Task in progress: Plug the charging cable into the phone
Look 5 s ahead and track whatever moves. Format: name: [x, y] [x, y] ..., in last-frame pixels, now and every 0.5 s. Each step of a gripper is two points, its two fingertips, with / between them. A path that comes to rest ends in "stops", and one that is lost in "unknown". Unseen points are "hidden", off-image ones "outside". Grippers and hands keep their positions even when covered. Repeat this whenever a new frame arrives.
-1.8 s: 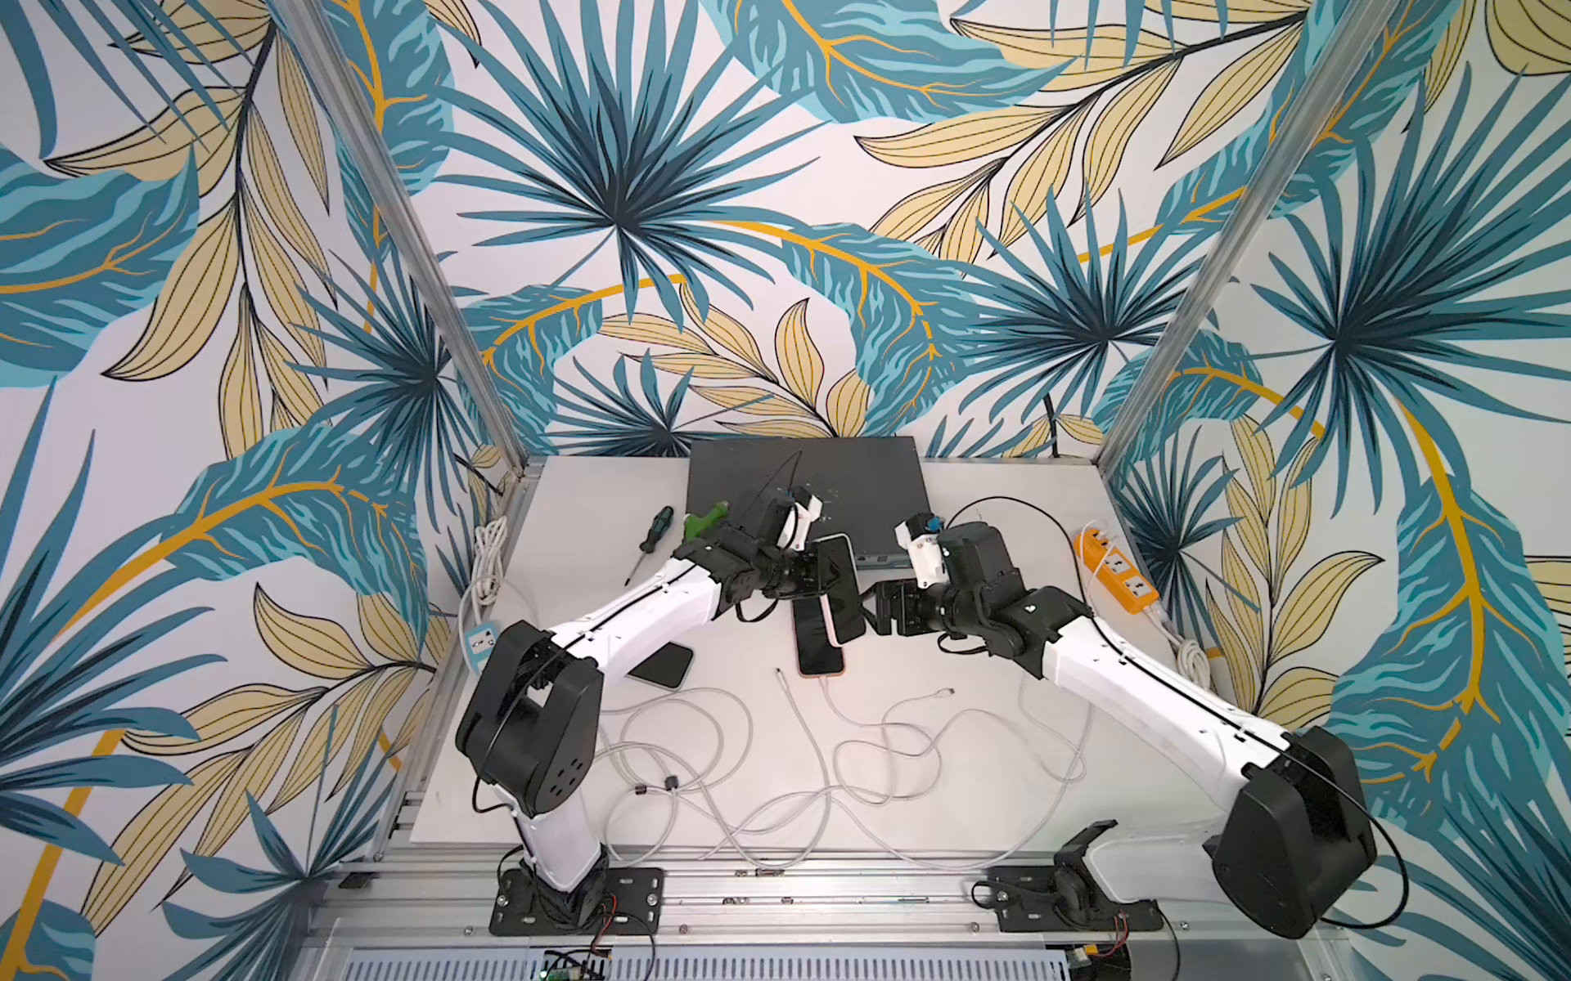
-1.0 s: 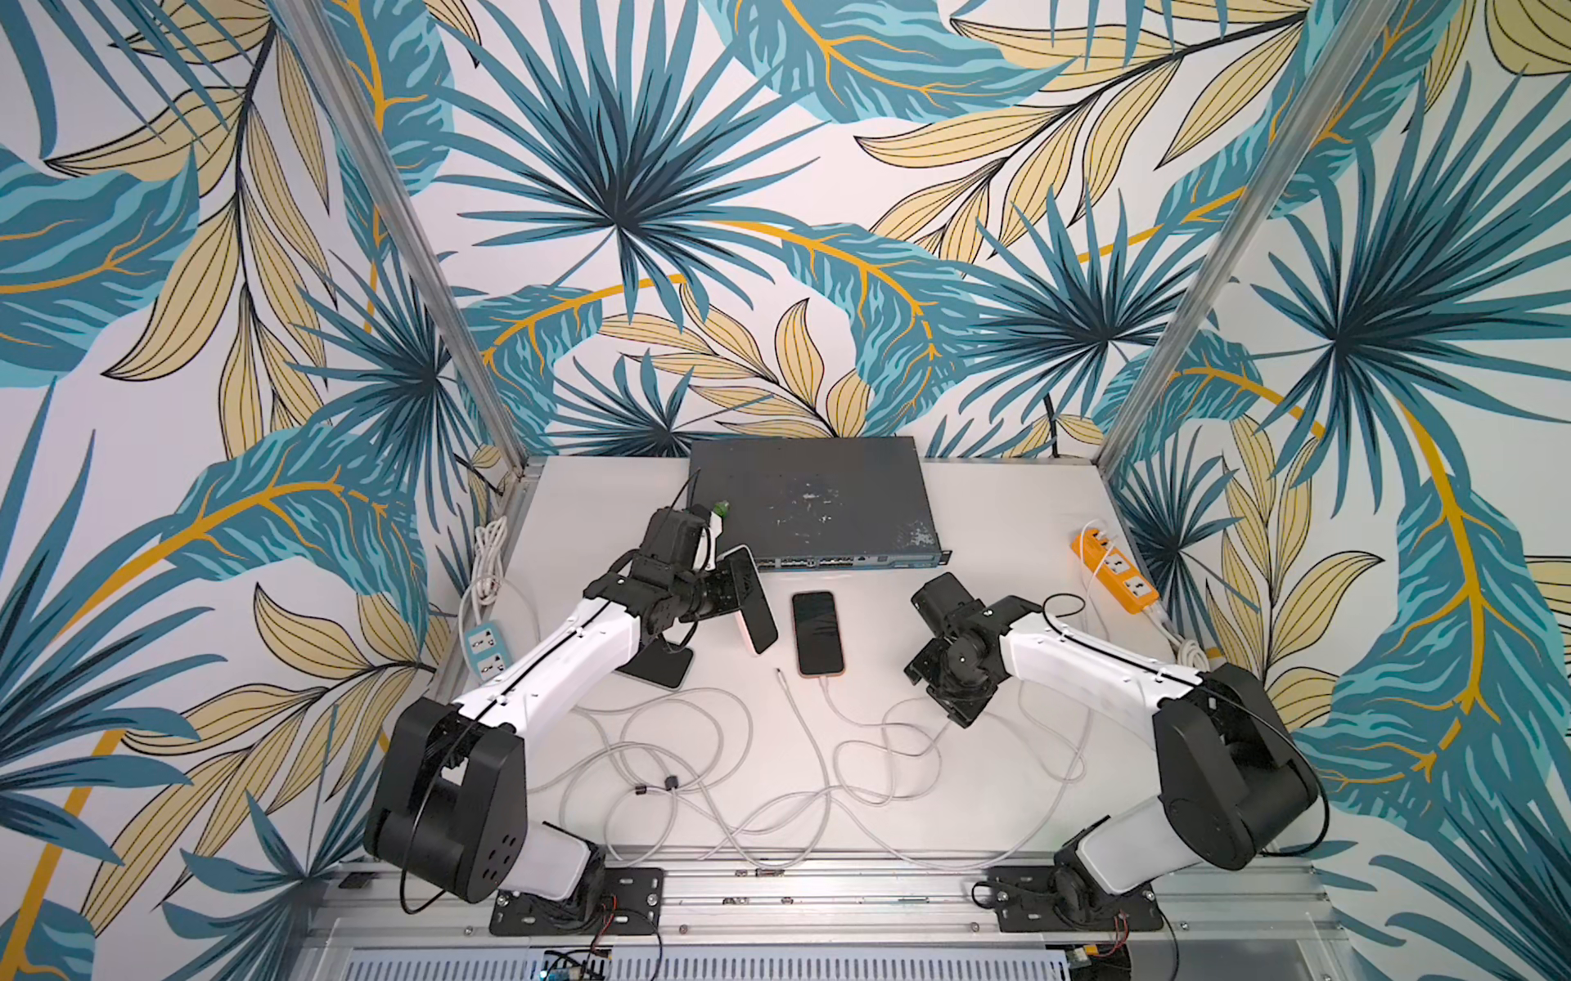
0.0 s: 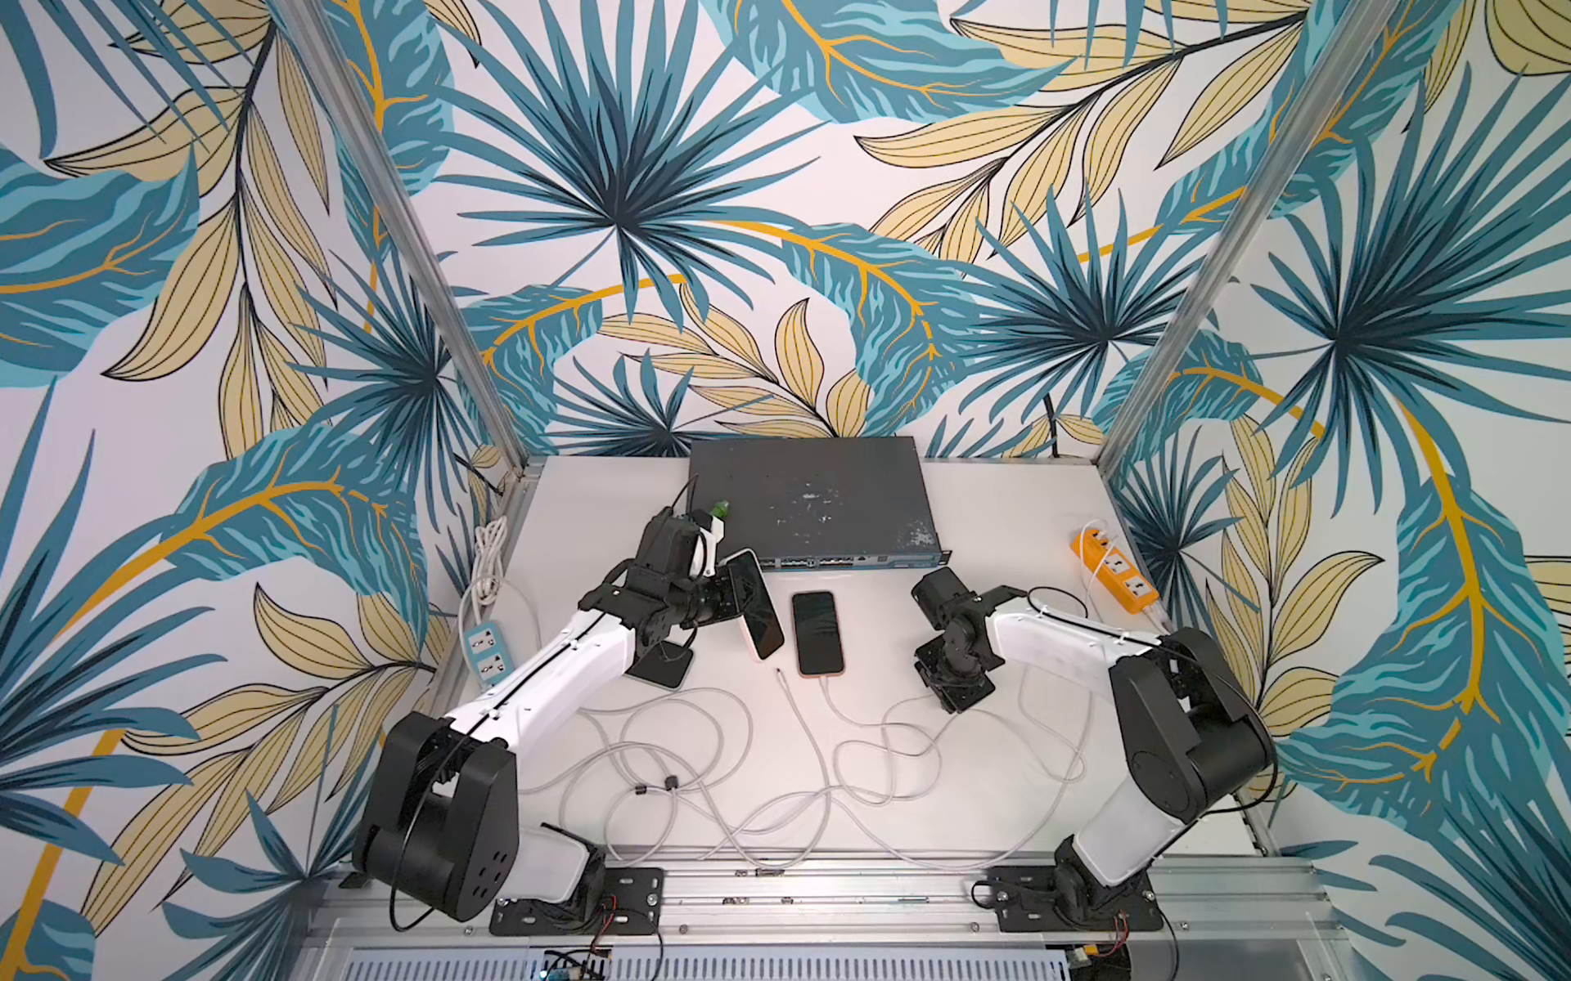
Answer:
black phone with pale pink edge: [754, 603] [754, 603] [766, 594] [788, 513] [792, 515] [796, 515] [800, 515] [800, 518] [801, 521] stops
left gripper: [749, 591]/[746, 603] [749, 591]/[746, 603] [763, 579]/[758, 594] [783, 503]/[778, 515] [787, 505]/[782, 517] [791, 504]/[786, 517] [795, 503]/[790, 517] [795, 506]/[790, 519] [796, 509]/[791, 521] [801, 512]/[796, 524] [806, 516]/[801, 529]
right gripper: [925, 682]/[950, 709] [933, 692]/[945, 704] [920, 603]/[928, 613] [891, 589]/[893, 598] [852, 591]/[855, 600] [840, 591]/[843, 601] stops

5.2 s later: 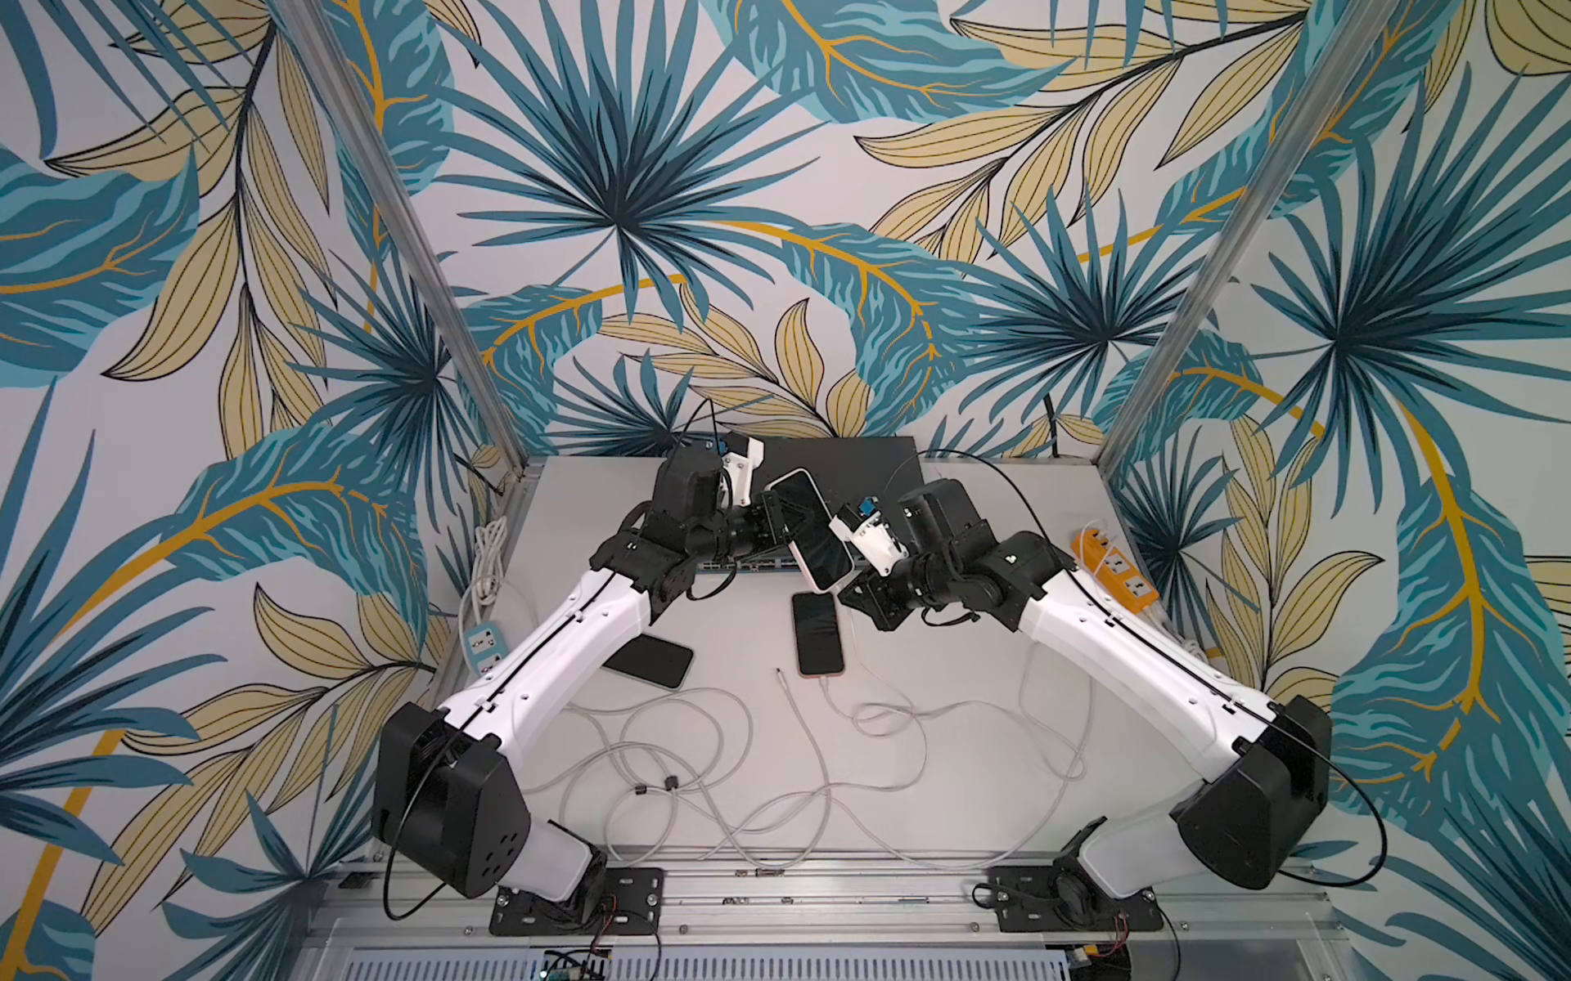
black phone with pale pink edge: [810, 530] [817, 535] [874, 591] [880, 624] stops
left gripper: [808, 517]/[803, 530] [813, 520]/[808, 535] [871, 571]/[864, 586] [874, 592]/[864, 610] [856, 577]/[852, 607] [741, 593]/[714, 618] [678, 627]/[643, 668] [680, 623]/[643, 670] [683, 622]/[643, 672] [680, 626]/[644, 671] [675, 626]/[649, 657]
right gripper: [835, 589]/[837, 598] [830, 591]/[842, 608] [896, 628]/[916, 660] [903, 627]/[921, 662] [896, 626]/[910, 660] [845, 593]/[856, 624] [785, 584]/[793, 611] [784, 608]/[794, 632] [792, 619]/[801, 641] [797, 620]/[807, 642] [804, 616]/[814, 639]

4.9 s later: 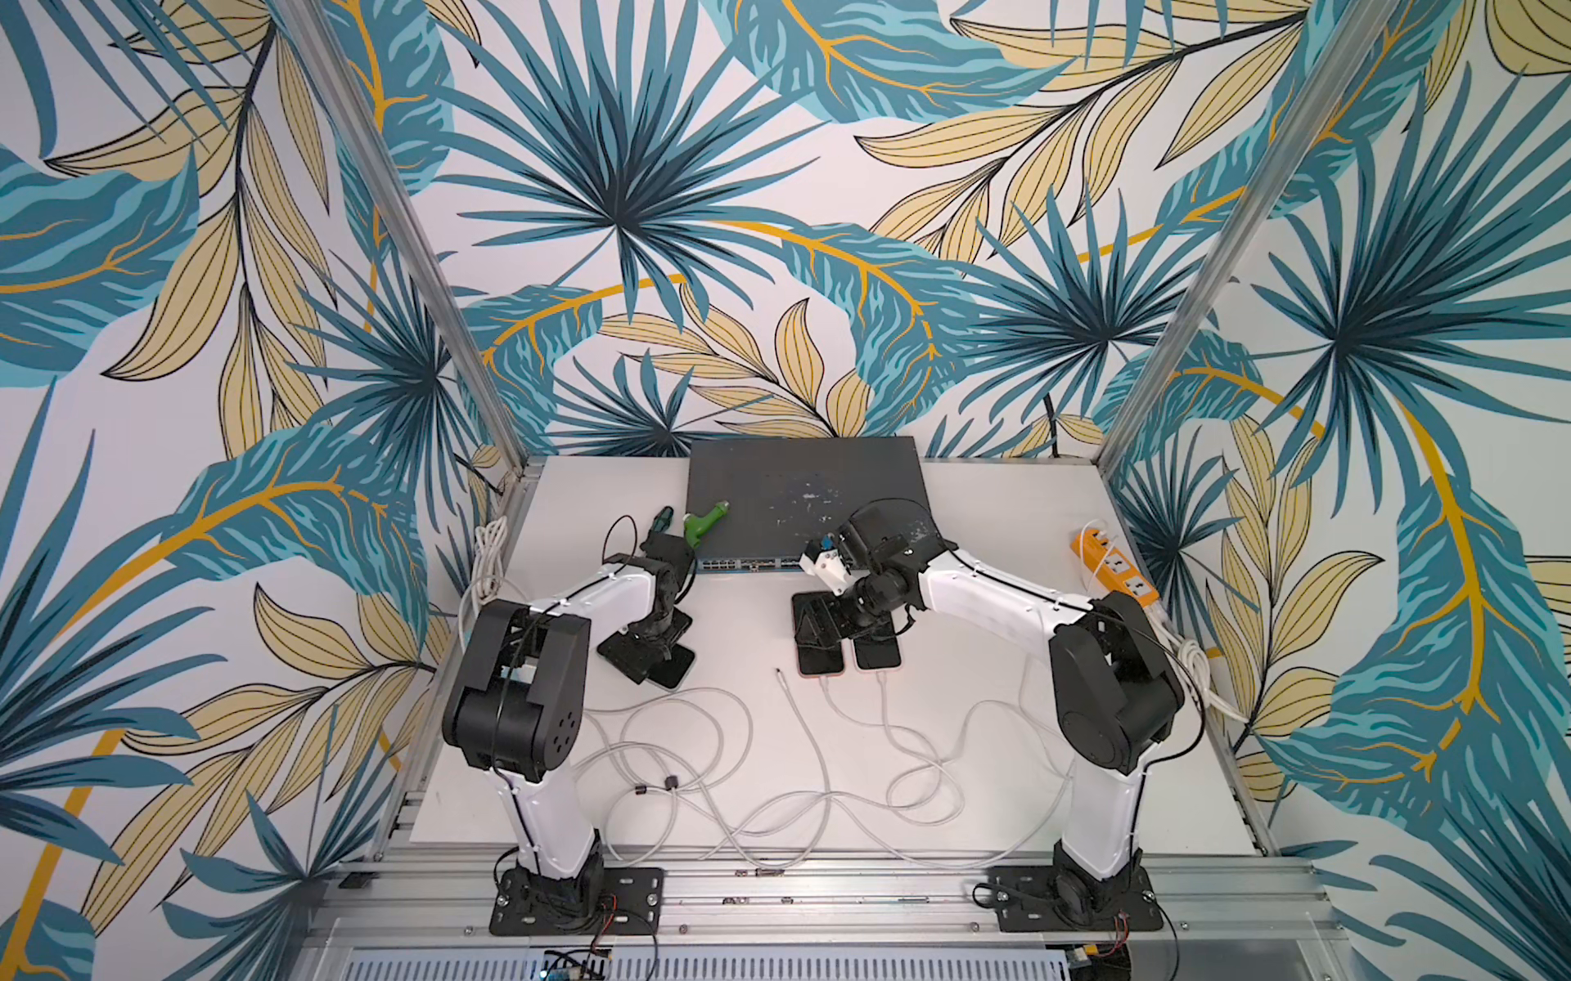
black phone with silver edge: [646, 655] [670, 591] [778, 581] [802, 590] [815, 592] [841, 584] [856, 592] [861, 598] [760, 585] [670, 582] [655, 592]
left gripper: [670, 638]/[646, 670] [692, 579]/[665, 608] [788, 574]/[781, 591] [812, 582]/[805, 596] [825, 582]/[817, 597] [849, 576]/[842, 591] [869, 580]/[861, 592] [876, 587]/[867, 595] [763, 574]/[756, 586] [664, 571]/[660, 586] [648, 582]/[646, 597]
right gripper: [800, 618]/[810, 640] [820, 606]/[832, 633] [830, 525]/[847, 547] [820, 526]/[838, 553] [824, 539]/[843, 566] [844, 536]/[858, 561] [855, 542]/[870, 565] [852, 547]/[872, 568] [845, 565]/[864, 584] [804, 628]/[818, 647] [771, 670]/[787, 689]

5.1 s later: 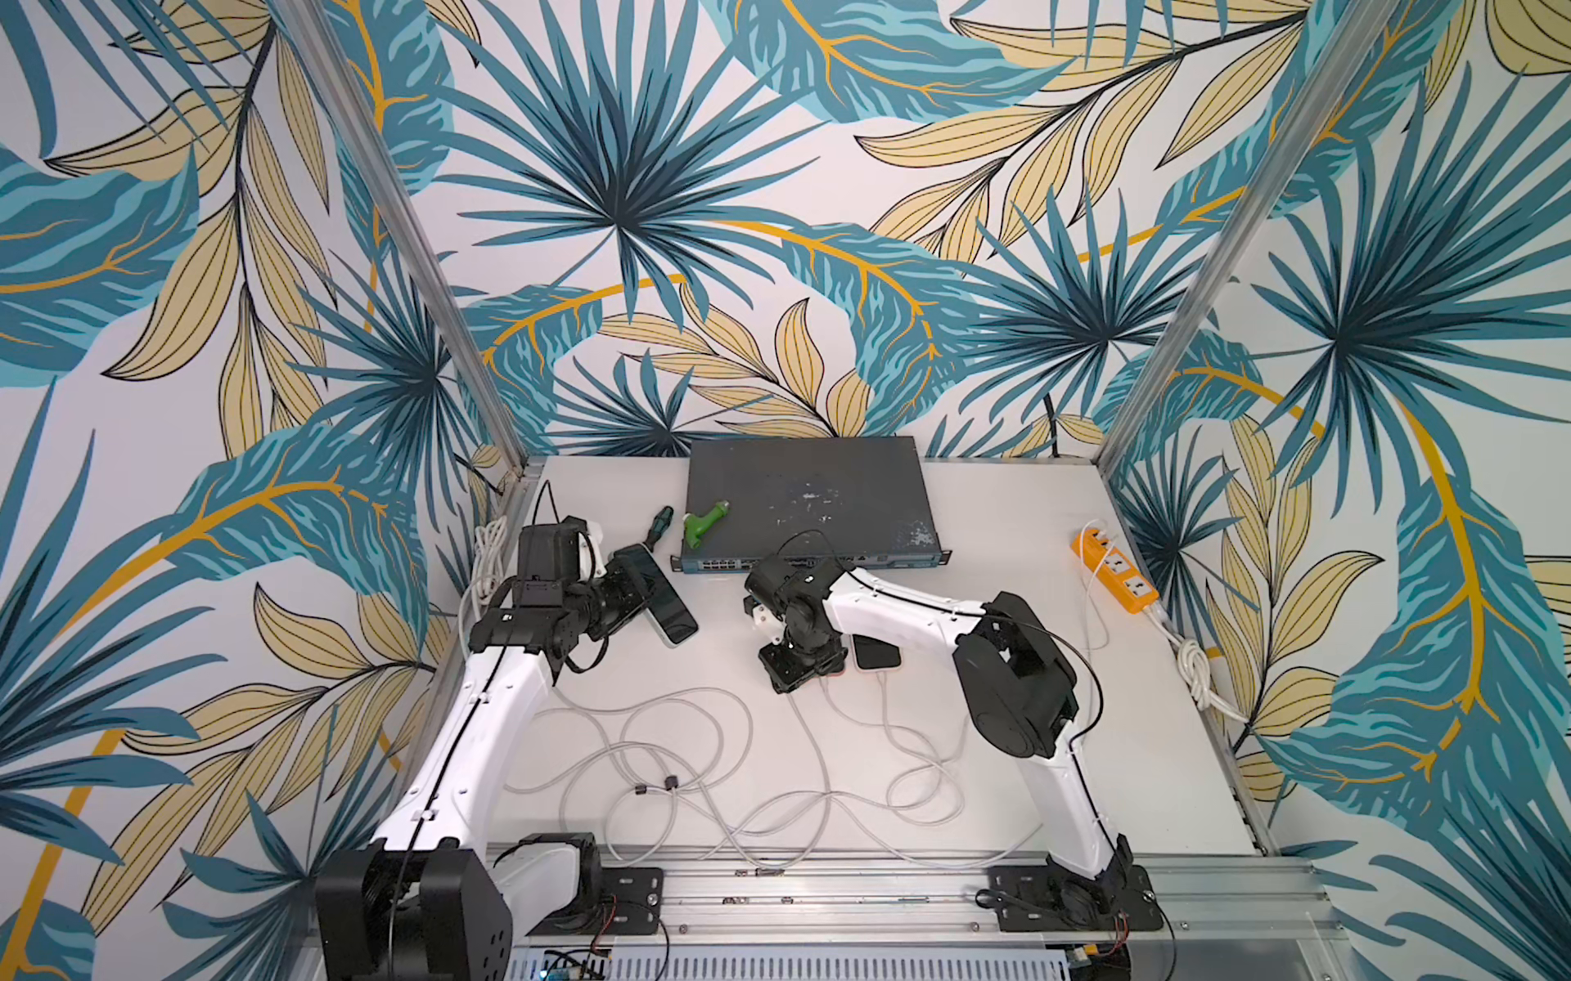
black phone with silver edge: [655, 594] [655, 596] [658, 603] [678, 537] [744, 495] [772, 506] [787, 507] stops
white charging cable: [697, 770] [697, 770] [697, 770] [697, 741] stops
left gripper: [648, 584]/[646, 598] [648, 586]/[646, 601] [651, 591]/[648, 606] [675, 525]/[670, 540] [751, 486]/[744, 495] [783, 494]/[774, 504] [798, 495]/[788, 505] stops
right gripper: [768, 672]/[785, 692] [763, 672]/[783, 692] [773, 677]/[783, 684] [820, 557]/[822, 567] [808, 586]/[810, 596] [799, 590]/[803, 599] stops

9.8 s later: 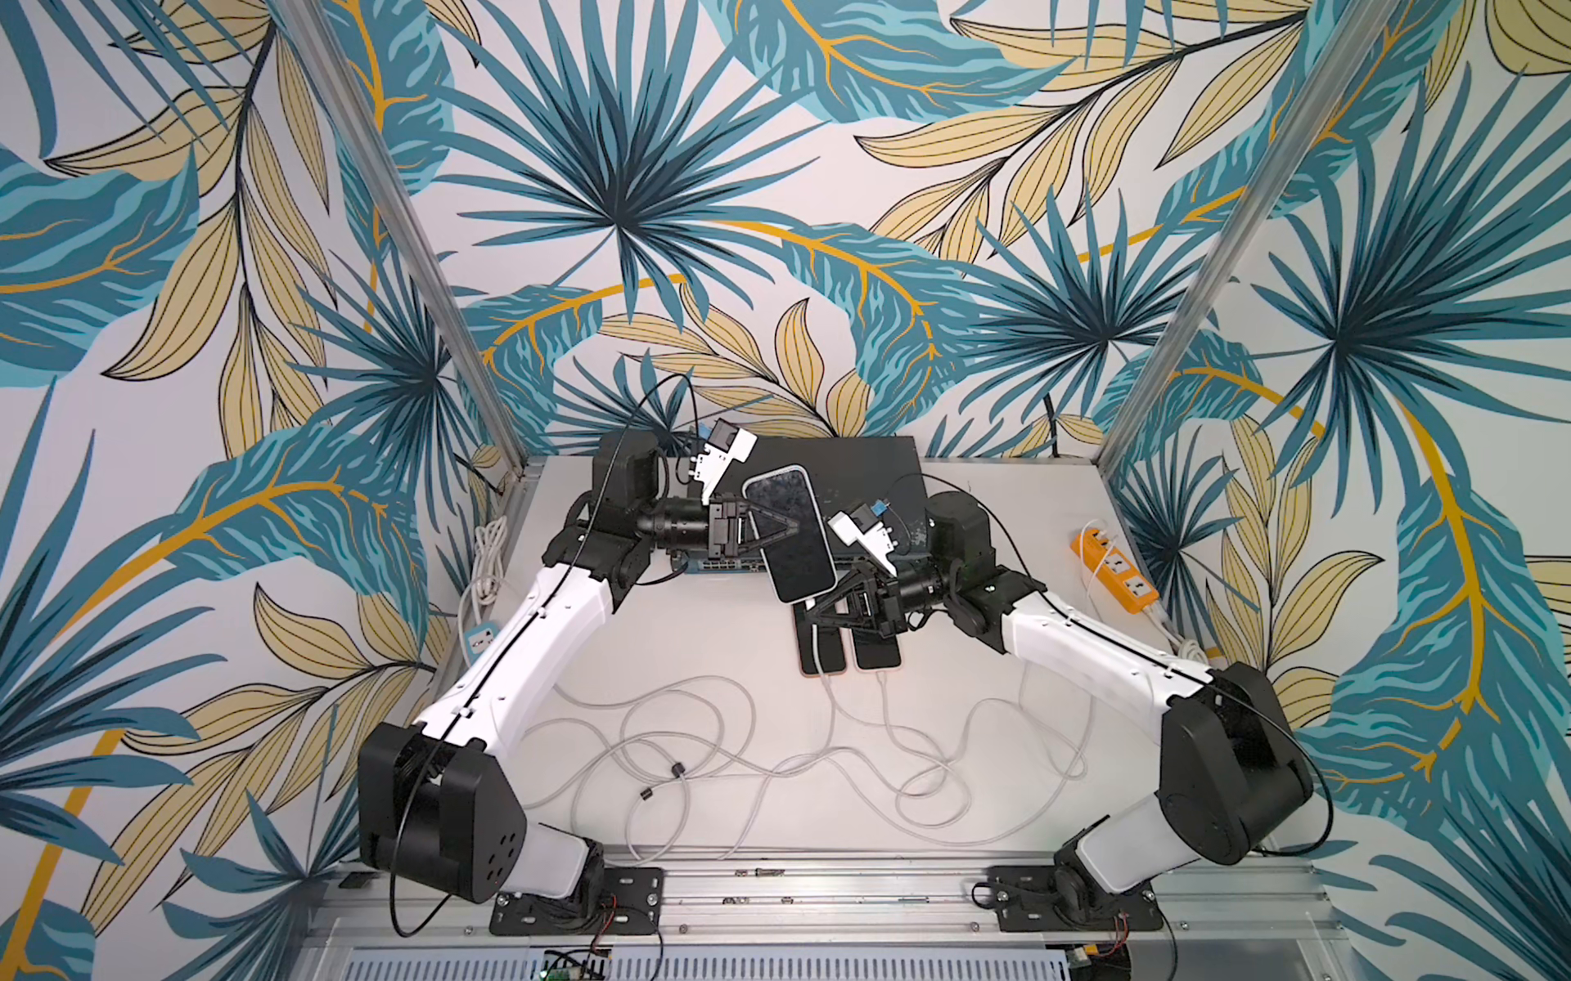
black phone with silver edge: [790, 535] [793, 540] [795, 544] [799, 544] [802, 544] [803, 548] [787, 568] [754, 603] [744, 623] stops
left gripper: [798, 527]/[788, 535] [800, 532]/[790, 540] [800, 540]/[790, 547] [804, 540]/[794, 547] [807, 540]/[797, 547] [808, 542]/[798, 550] [787, 560]/[778, 568] [746, 594]/[739, 603] [739, 606]/[729, 620] [712, 586]/[692, 606] [633, 606]/[636, 635]
right gripper: [805, 611]/[810, 620] [815, 613]/[820, 623] [825, 616]/[830, 625] [828, 613]/[833, 623] [832, 610]/[837, 620] [837, 605]/[844, 618] [852, 596]/[866, 621] [874, 606]/[884, 635] [876, 606]/[886, 633] [893, 591]/[891, 618] [1058, 606]/[1078, 628]

